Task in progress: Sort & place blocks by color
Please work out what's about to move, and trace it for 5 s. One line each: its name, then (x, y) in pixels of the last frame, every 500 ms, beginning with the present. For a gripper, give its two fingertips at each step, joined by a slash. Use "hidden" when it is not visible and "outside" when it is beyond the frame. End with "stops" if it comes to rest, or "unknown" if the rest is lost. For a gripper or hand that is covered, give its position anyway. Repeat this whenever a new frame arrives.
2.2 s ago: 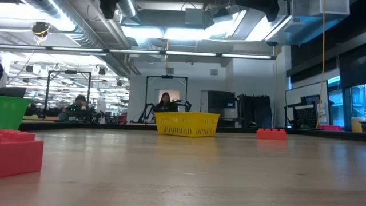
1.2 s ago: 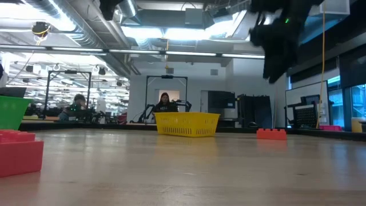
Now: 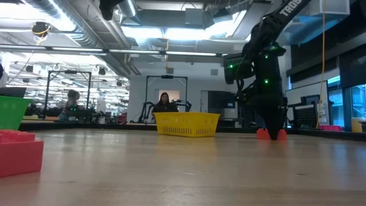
red toy block: (271, 134) (271, 134) (302, 117) (241, 40) (235, 17) (210, 12) (199, 7) (203, 2) (203, 2) (201, 1) hidden
robot's left gripper: outside outside outside outside outside (167, 2)/outside (193, 5)/outside outside outside outside outside
robot's right gripper: (271, 141)/(277, 138) (274, 140)/(277, 139) (299, 122)/(302, 124) (235, 41)/(237, 52) (228, 14)/(230, 24) (205, 13)/(207, 25) (188, 1)/(189, 13) outside outside/(196, 3) outside outside

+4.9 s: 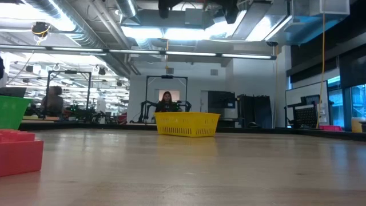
robot's right gripper: outside outside outside/(197, 4) outside/(230, 23) outside/(242, 19) outside/(239, 1) outside/(239, 1) outside/(239, 1) outside/(239, 3) stops

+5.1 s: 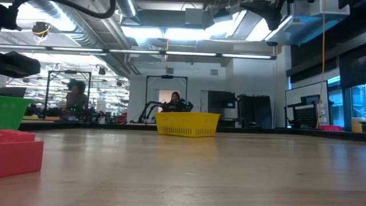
robot's left gripper: outside outside (65, 28)/(49, 10) outside outside outside outside (85, 45)/(25, 21) (48, 121)/outside (28, 150)/outside (29, 156)/outside

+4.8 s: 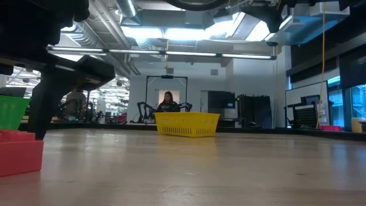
red toy block: (17, 153) (22, 153) (88, 78) (149, 1) (146, 1) (146, 1) (145, 1) (141, 1) (84, 12) hidden hidden
robot's left gripper: (27, 156)/outside (23, 155)/outside (82, 93)/(61, 87) (151, 6)/outside outside outside outside outside (106, 8)/outside outside outside
robot's right gripper: outside/(240, 10) outside/(240, 10) outside/(240, 10) outside/(240, 10) outside/(239, 7) outside/(239, 7) outside/(240, 5) outside outside outside outside

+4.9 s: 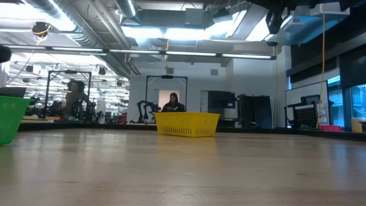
robot's left gripper: outside outside outside outside outside outside outside outside (97, 24)/(97, 24) (96, 37)/(96, 37) (96, 37)/(96, 37)

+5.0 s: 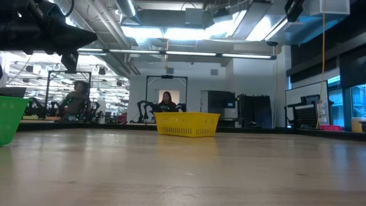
robot's right gripper: outside outside (294, 13)/(294, 13) (290, 49)/(290, 49) (293, 50)/(292, 51) stops

